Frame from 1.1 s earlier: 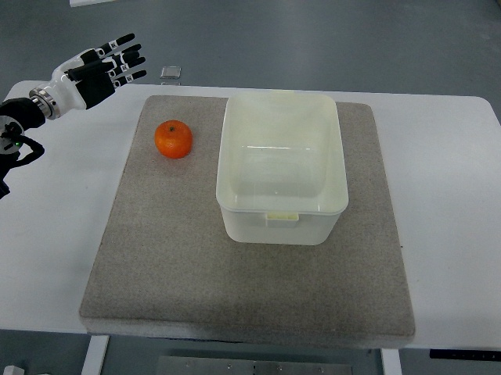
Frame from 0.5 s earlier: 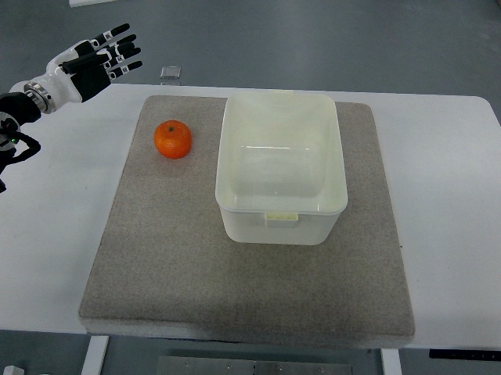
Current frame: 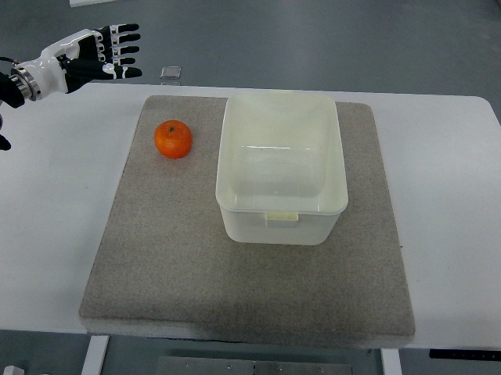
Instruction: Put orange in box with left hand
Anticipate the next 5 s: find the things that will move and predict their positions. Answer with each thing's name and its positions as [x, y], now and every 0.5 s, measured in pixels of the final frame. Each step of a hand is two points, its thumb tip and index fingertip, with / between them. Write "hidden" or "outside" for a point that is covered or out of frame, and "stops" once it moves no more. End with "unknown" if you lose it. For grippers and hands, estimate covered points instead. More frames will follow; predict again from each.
orange: [173, 139] [173, 139] [173, 139] [173, 139] [172, 140] [163, 94] [226, 78] [267, 131] [280, 151] [265, 162] [243, 170]
black and white robot hand: [141, 73]/[139, 27] [149, 133]/[172, 81] [162, 155]/[194, 105] [168, 157]/[198, 113] [166, 160]/[192, 126] [156, 116]/[185, 82] [212, 105]/[254, 68] [251, 153]/[294, 125] [264, 172]/[307, 146] [252, 136]/[290, 86] [227, 79]/[249, 3]

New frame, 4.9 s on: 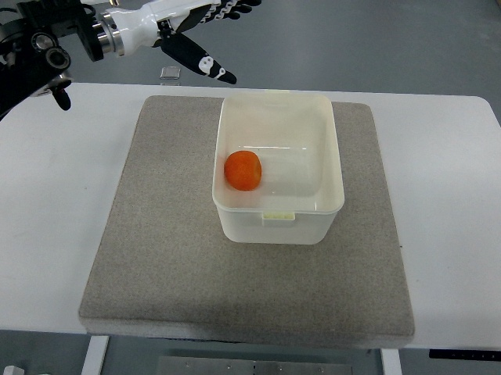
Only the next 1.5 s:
black and white robot hand: [236, 81]/[259, 2] [181, 67]/[197, 10] [126, 53]/[136, 19] [123, 62]/[142, 36]

